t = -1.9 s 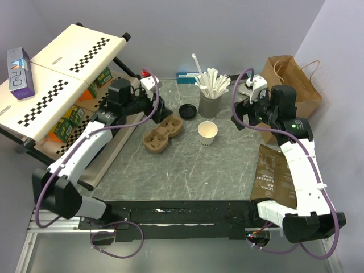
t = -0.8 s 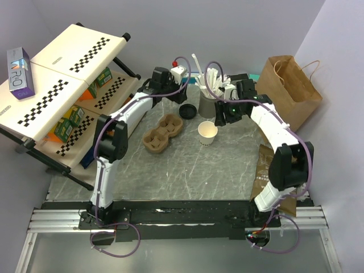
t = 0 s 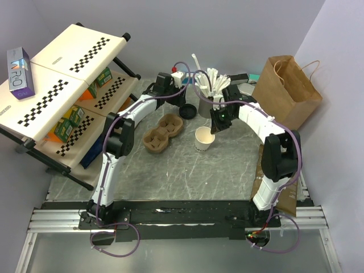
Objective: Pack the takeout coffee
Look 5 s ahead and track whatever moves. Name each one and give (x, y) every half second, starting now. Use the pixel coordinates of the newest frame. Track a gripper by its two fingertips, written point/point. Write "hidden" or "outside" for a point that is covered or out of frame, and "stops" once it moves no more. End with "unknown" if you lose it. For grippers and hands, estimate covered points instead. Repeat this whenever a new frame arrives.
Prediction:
white paper cup: (204, 139) (205, 144) (203, 146) stops
black plastic lid: (188, 111) (188, 111) (188, 111) (188, 112) (189, 113) (191, 111) (188, 110) (188, 116) (190, 121) stops
black plastic lid: (188, 112) (188, 112) (188, 112) (188, 112) (189, 113) (191, 112) (188, 111) (188, 116) (190, 122) stops
robot's left gripper: (177, 99)/(186, 102) (177, 100)/(182, 102) (179, 105)/(182, 106) (181, 108)/(184, 109) (182, 109)/(182, 109) (184, 106)/(184, 106) (182, 108)/(182, 108) (183, 109)/(183, 109) (183, 113)/(187, 114) (189, 124)/(190, 128) (188, 125)/(188, 129)
robot's right gripper: (212, 133)/(212, 133) (207, 141)/(214, 139) (207, 138)/(216, 134) (207, 139)/(216, 136) (207, 139)/(216, 136) (208, 138)/(217, 133) (211, 136)/(219, 128) (209, 138)/(216, 129) (210, 137)/(217, 129) (213, 140)/(221, 131) (215, 142)/(222, 133)

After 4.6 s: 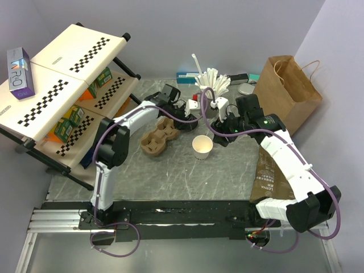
robot's left gripper: (191, 126)/(191, 130) (188, 125)/(188, 130) (188, 129)/(188, 132) (187, 130)/(187, 130) (192, 125)/(192, 125) (187, 122)/(187, 126) (184, 125)/(183, 130) (183, 125)/(182, 128) (183, 125)/(182, 128) (183, 126)/(182, 128) (182, 128)/(182, 128)

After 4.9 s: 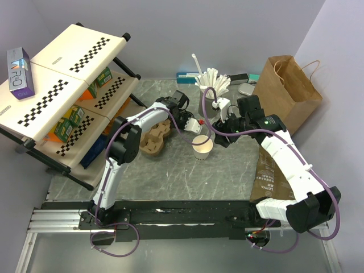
black plastic lid: (189, 123) (189, 124) (186, 126) (183, 125) (180, 133) (183, 140) stops
black plastic lid: (189, 124) (189, 124) (186, 127) (183, 127) (180, 134) (183, 142) stops
robot's left gripper: (182, 128)/(182, 128) (183, 129)/(183, 129) (185, 128)/(185, 128) (182, 129)/(182, 129) (177, 130)/(178, 130) (175, 137)/(176, 142) (174, 146)/(173, 151) (177, 143)/(176, 148) (179, 144)/(177, 149) stops

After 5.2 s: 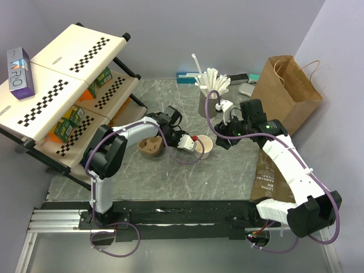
black plastic lid: (183, 142) (183, 140) (183, 142) (184, 143) (184, 146) (184, 147) (184, 146) (184, 139) (182, 124) (193, 131) (201, 139)
robot's left gripper: (179, 146)/(179, 147) (180, 142)/(180, 143) (185, 146)/(185, 146) (186, 146)/(187, 147) (186, 149)/(187, 153) (185, 153)/(185, 156) (186, 153)/(186, 153) (185, 143)/(185, 143) (184, 129)/(184, 129) (190, 126)/(190, 126) (202, 140)/(202, 140)
robot's right gripper: (216, 143)/(224, 135) (216, 143)/(224, 135) (216, 143)/(224, 135) (215, 143)/(223, 135) (215, 143)/(223, 135) (215, 143)/(223, 135) (215, 143)/(223, 135) (216, 143)/(224, 134) (215, 140)/(223, 131) (210, 144)/(222, 135) (209, 151)/(221, 144)

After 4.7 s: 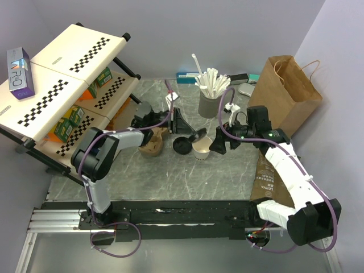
black plastic lid: (198, 135) (202, 140) (205, 143) (204, 143) (202, 143) (202, 143) (202, 143) (202, 143) (202, 142) (203, 138) (205, 136)
robot's left gripper: (196, 133)/(196, 133) (202, 140)/(202, 140) (204, 138)/(204, 137) (201, 135)/(201, 134) (192, 120)/(195, 122) (170, 123)/(175, 126) (170, 123)/(175, 126) (171, 123)/(175, 127) (171, 123)/(176, 127) (171, 122)/(178, 129) (187, 118)/(196, 129)
robot's right gripper: (209, 148)/(221, 140) (209, 151)/(221, 144) (209, 149)/(222, 143) (209, 143)/(221, 138) (210, 153)/(211, 138) (211, 158)/(208, 146) (209, 155)/(206, 146) (208, 155)/(206, 149) (207, 153)/(207, 152) (203, 133)/(203, 133) (204, 134)/(204, 134)

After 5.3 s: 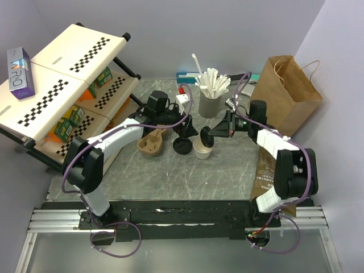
black plastic lid: (206, 137) (207, 138) (208, 139) (207, 141) (204, 143) (203, 143) (203, 143) (203, 144) (201, 145) (199, 144) (198, 142)
robot's left gripper: (190, 121)/(198, 133) (192, 122)/(199, 135) (195, 126)/(202, 139) (197, 129)/(203, 142) (198, 129)/(204, 141) (198, 131)/(204, 143) (197, 132)/(203, 144) (196, 134)/(202, 146) (194, 135)/(201, 146) (190, 131)/(198, 142) (188, 128)/(197, 136)
robot's right gripper: (208, 134)/(208, 134) (209, 133)/(209, 133) (211, 134)/(211, 135) (211, 136)/(211, 137) (212, 137)/(212, 138) (212, 138)/(213, 140) (212, 138)/(214, 141) (211, 137)/(213, 139) (207, 139)/(209, 141) stops

